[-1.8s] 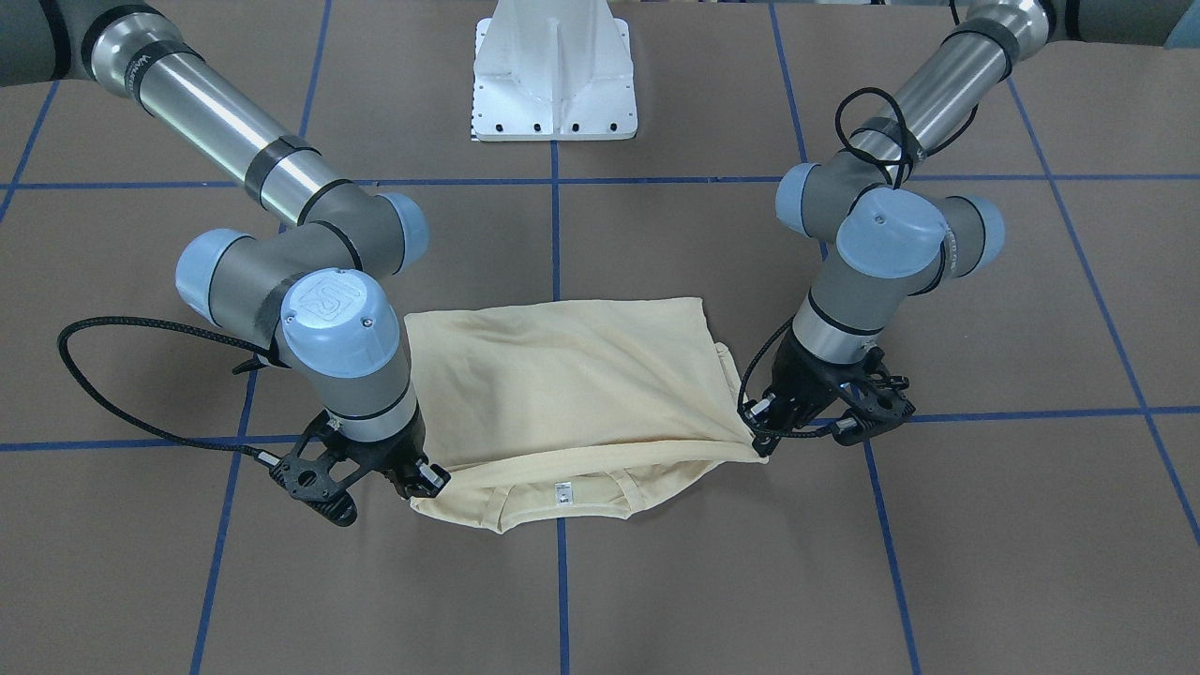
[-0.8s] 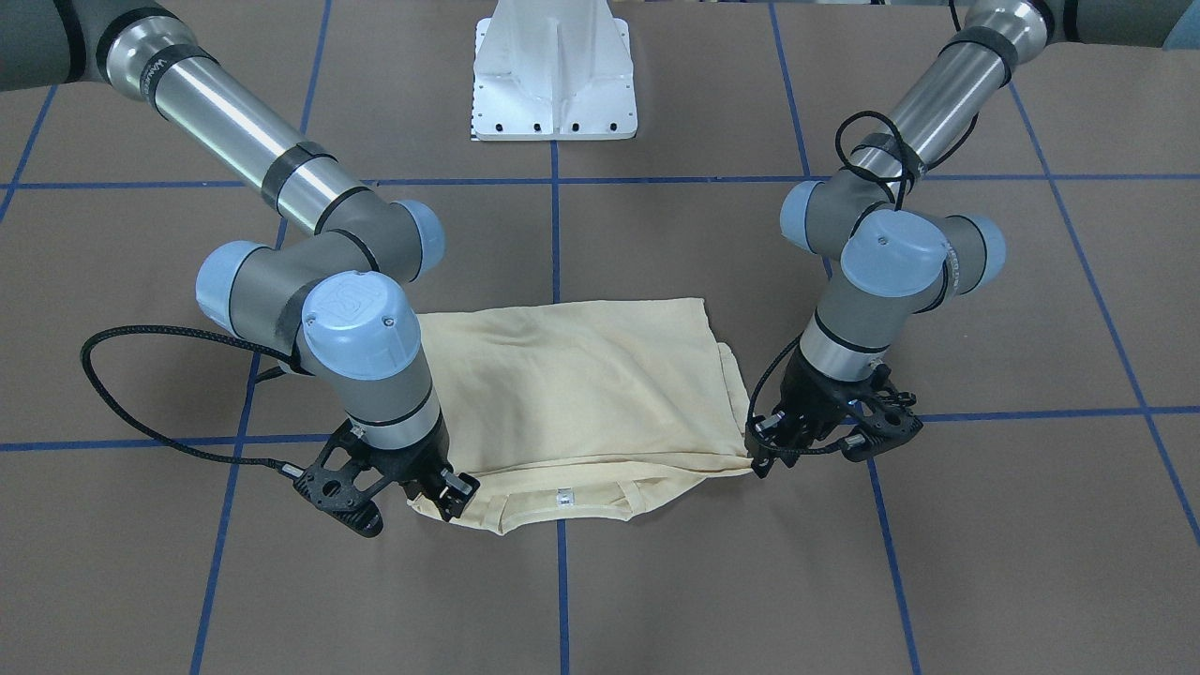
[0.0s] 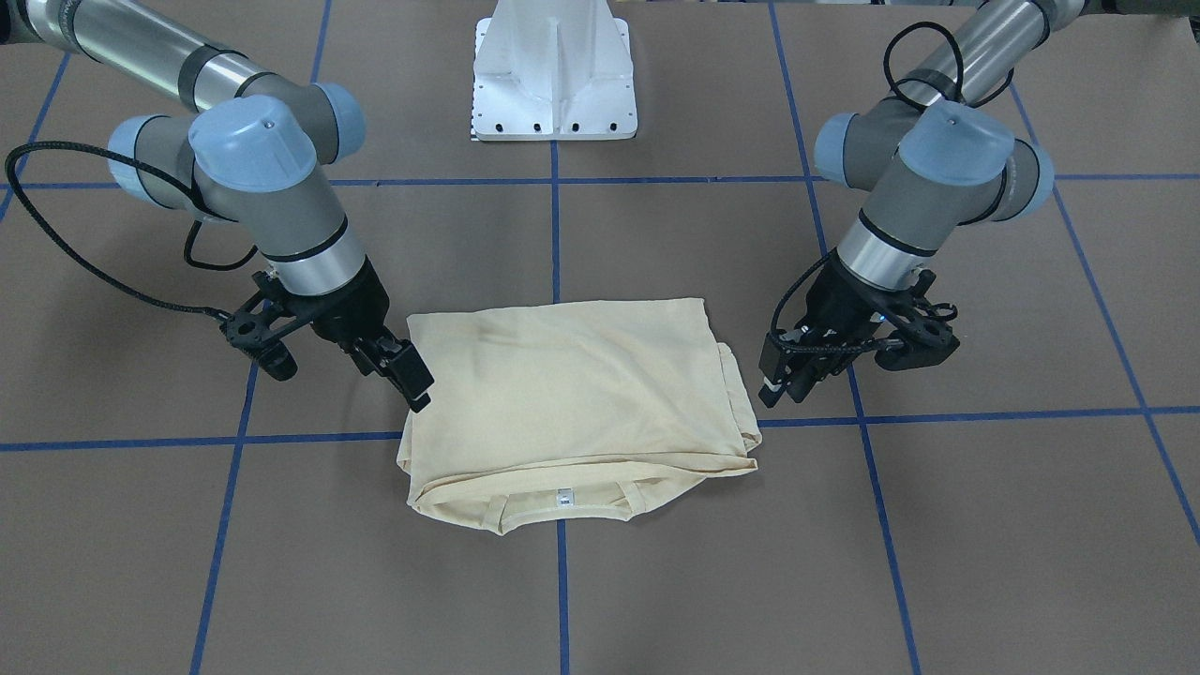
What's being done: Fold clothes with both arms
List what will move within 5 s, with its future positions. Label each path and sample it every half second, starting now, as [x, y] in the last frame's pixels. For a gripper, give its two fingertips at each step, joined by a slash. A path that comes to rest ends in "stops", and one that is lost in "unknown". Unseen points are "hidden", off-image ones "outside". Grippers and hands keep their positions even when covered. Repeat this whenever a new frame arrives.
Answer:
cream T-shirt: [572, 409] [572, 409] [572, 409] [572, 409] [572, 409] [572, 409] [562, 399] [545, 382] [528, 365] [510, 316] [495, 272]
robot's left gripper: [792, 400]/[765, 405] [796, 385]/[769, 387] [803, 393]/[774, 394] [807, 395]/[778, 396] [808, 396]/[779, 396] [811, 398]/[782, 399] [811, 400]/[783, 400] [812, 400]/[783, 400] [796, 390]/[770, 389] [763, 337]/[728, 332] [721, 283]/[685, 280]
robot's right gripper: [422, 408]/[375, 375] [435, 370]/[404, 336] [430, 340]/[403, 309] [435, 332]/[411, 305] [433, 335]/[412, 311] [427, 342]/[405, 318] [424, 343]/[407, 323] [416, 333]/[415, 332] [393, 264]/[393, 263] [422, 146]/[421, 145] [436, 125]/[414, 113]

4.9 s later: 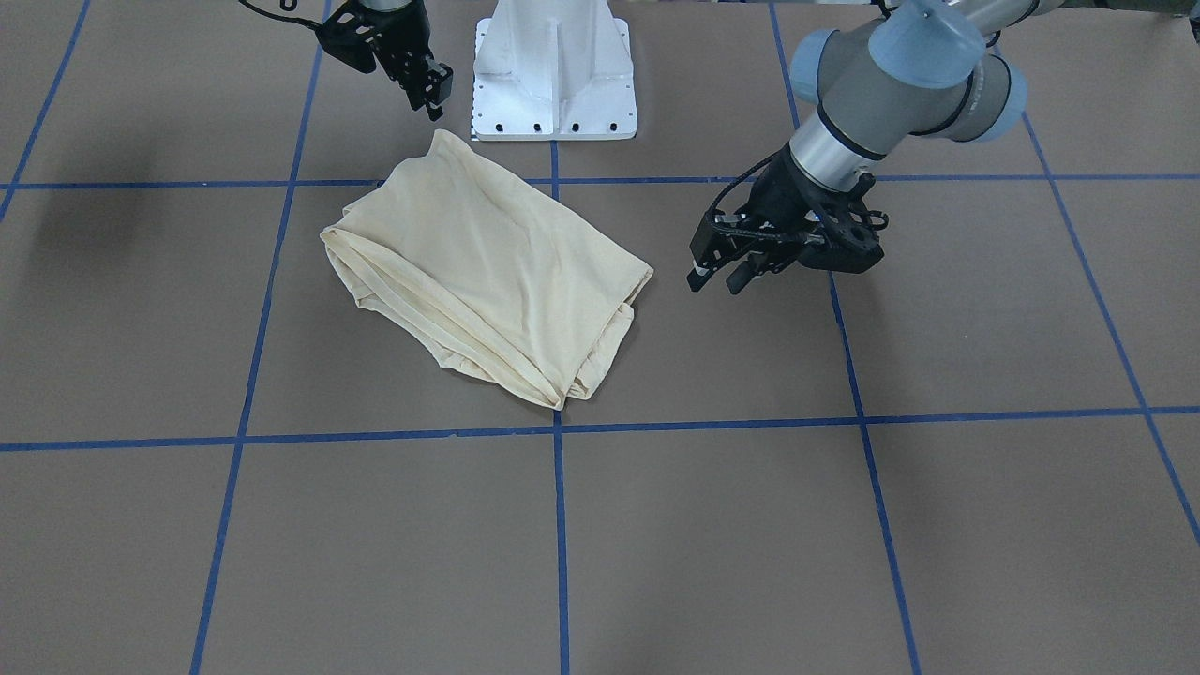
cream T-shirt: [495, 272] [495, 272] [495, 272] [495, 272] [495, 272] [499, 275] [541, 307] [582, 339] [615, 365] [628, 377] [628, 377]
robot's left gripper: [730, 293]/[694, 290] [687, 253]/[651, 252] [677, 263]/[644, 264] [666, 270]/[637, 271] [661, 277]/[634, 278] [650, 274]/[638, 275] [645, 275]/[644, 275] [716, 365]/[714, 365] [761, 480]/[756, 479] [790, 465]/[757, 462] [801, 416]/[766, 412]
robot's right gripper: [435, 119]/[422, 112] [422, 173]/[386, 146] [408, 259]/[374, 224] [404, 284]/[368, 247] [397, 289]/[361, 252] [394, 291]/[357, 254] [391, 292]/[355, 255] [385, 300]/[348, 262] [427, 298]/[389, 263] [503, 269]/[465, 242] [552, 249]/[518, 224]

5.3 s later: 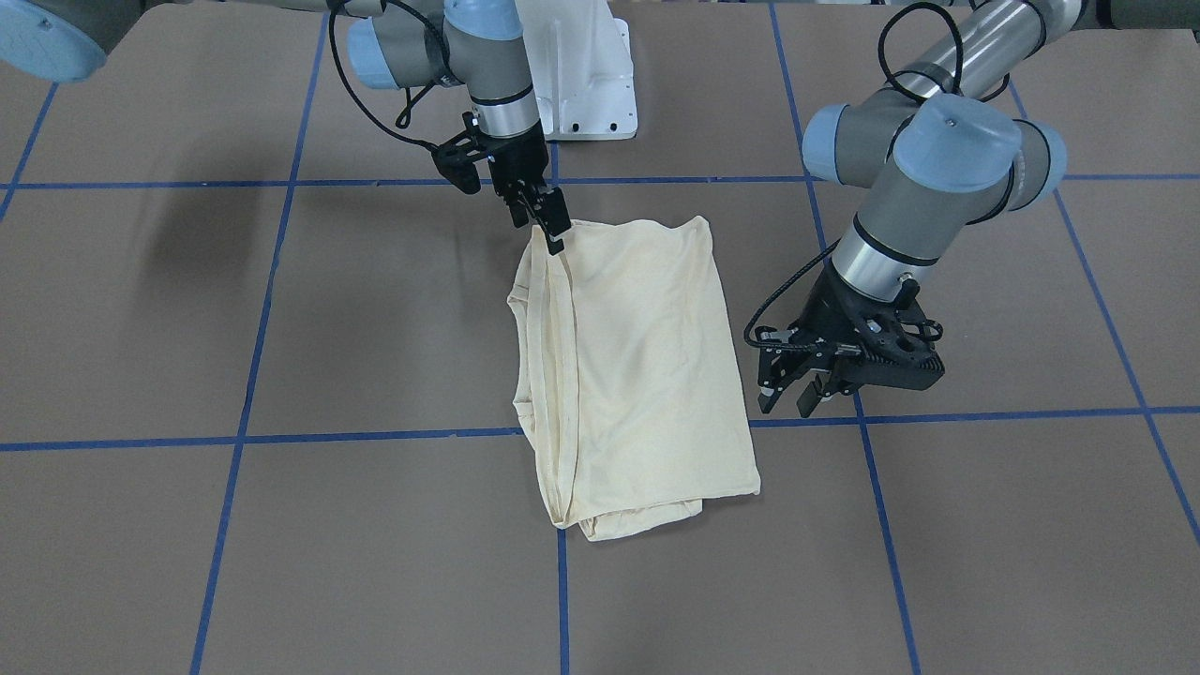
cream T-shirt: [628, 377] [628, 377] [628, 377] [628, 377] [625, 372] [623, 367] [618, 360] [609, 345] [604, 336] stops
robot's left gripper: [800, 413]/[764, 409] [799, 411]/[762, 406] [797, 406]/[759, 402] [795, 403]/[758, 398] [794, 398]/[757, 393] [792, 394]/[755, 389] [763, 329]/[728, 328] [708, 246]/[684, 251] [693, 206]/[671, 214] [680, 190]/[659, 198] [678, 191]/[660, 198]
robot's right gripper: [556, 254]/[523, 229] [556, 258]/[525, 235] [554, 261]/[526, 239] [553, 261]/[531, 244] [545, 255]/[542, 253] [542, 251]/[540, 249] [529, 220]/[527, 219] [520, 207]/[518, 206] stops

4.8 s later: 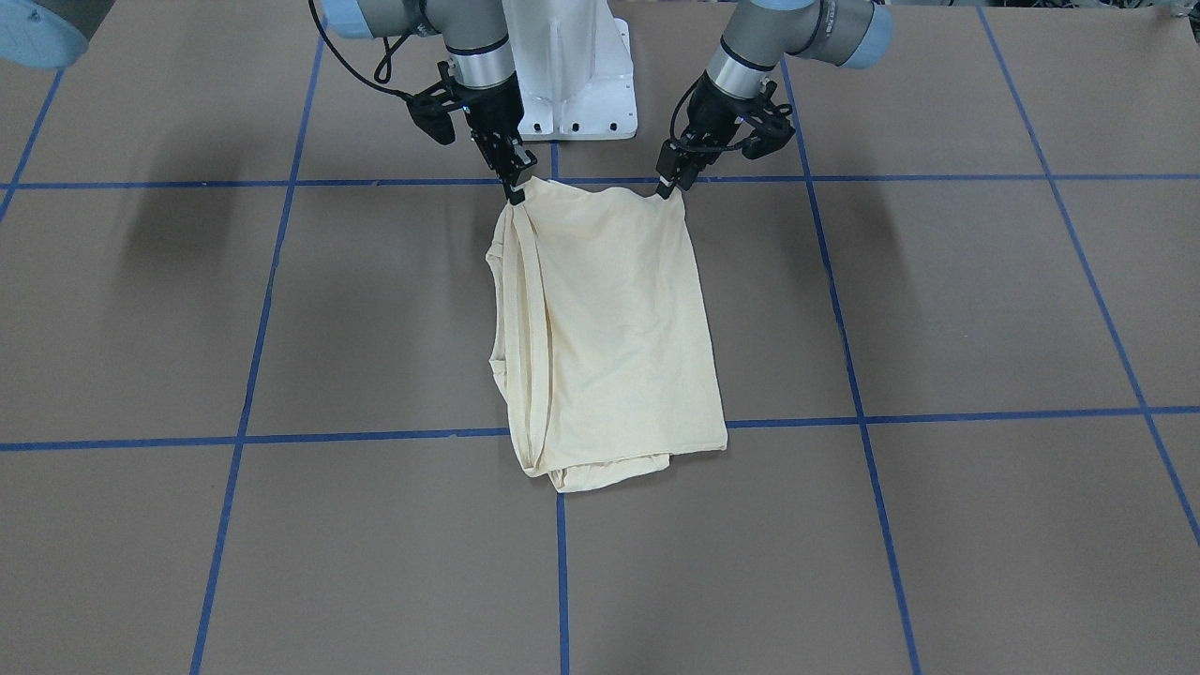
cream T-shirt: [604, 336] [604, 336] [604, 336] [601, 322] [598, 306] [595, 290] [596, 315] [603, 335] [612, 350] [621, 364] [618, 373]
robot's left gripper: [680, 190]/[660, 198] [678, 194]/[661, 201] [671, 198]/[670, 198] [666, 184]/[665, 184] [671, 155]/[670, 155] [657, 128]/[657, 129] [672, 196]/[671, 196] [694, 284]/[693, 284] [722, 352]/[721, 353] [731, 394]/[730, 395] [778, 443]/[764, 449]
robot's right gripper: [517, 204]/[516, 203] [517, 204]/[515, 203] [517, 204]/[515, 202] [514, 197]/[513, 196] [508, 174]/[507, 173] [508, 164]/[506, 162] [503, 235]/[502, 234] [530, 333]/[528, 331] [533, 389]/[531, 387] [537, 413]/[535, 410] [526, 493]/[500, 467]

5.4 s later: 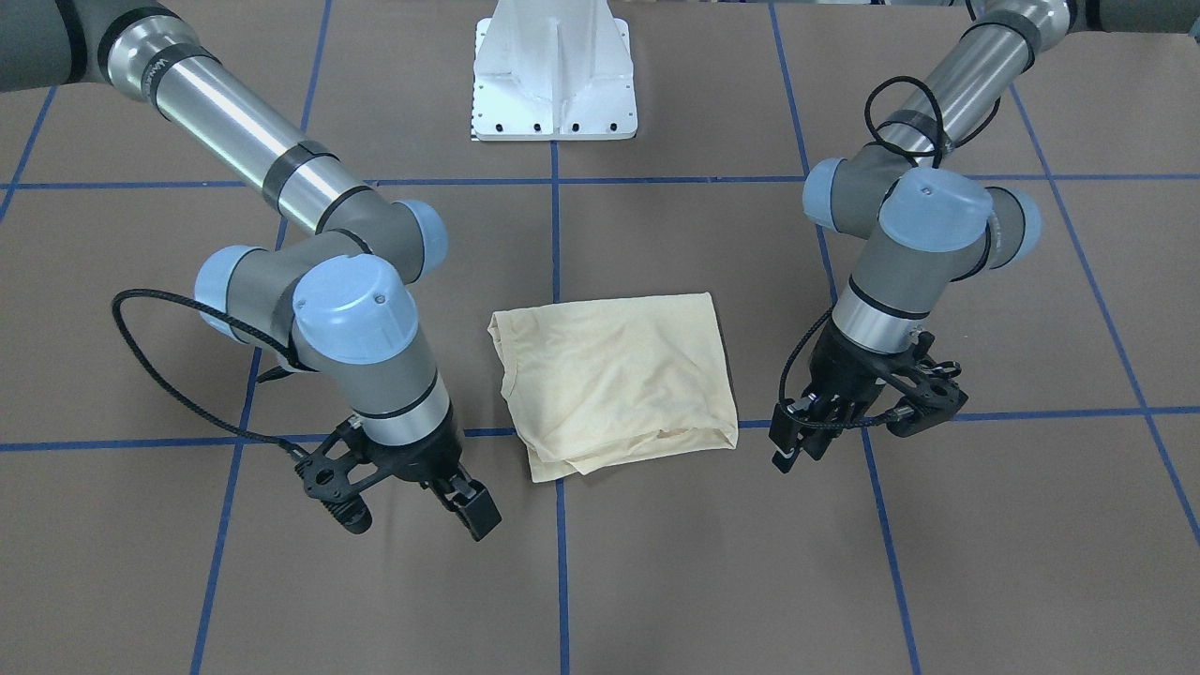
robot's left gripper: [809, 457]/[780, 468] [905, 431]/[865, 428] [1127, 389]/[1075, 372] outside outside outside outside outside outside outside outside
robot's right gripper: [484, 532]/[436, 485] [280, 536]/[219, 504] outside outside outside outside outside outside outside outside outside

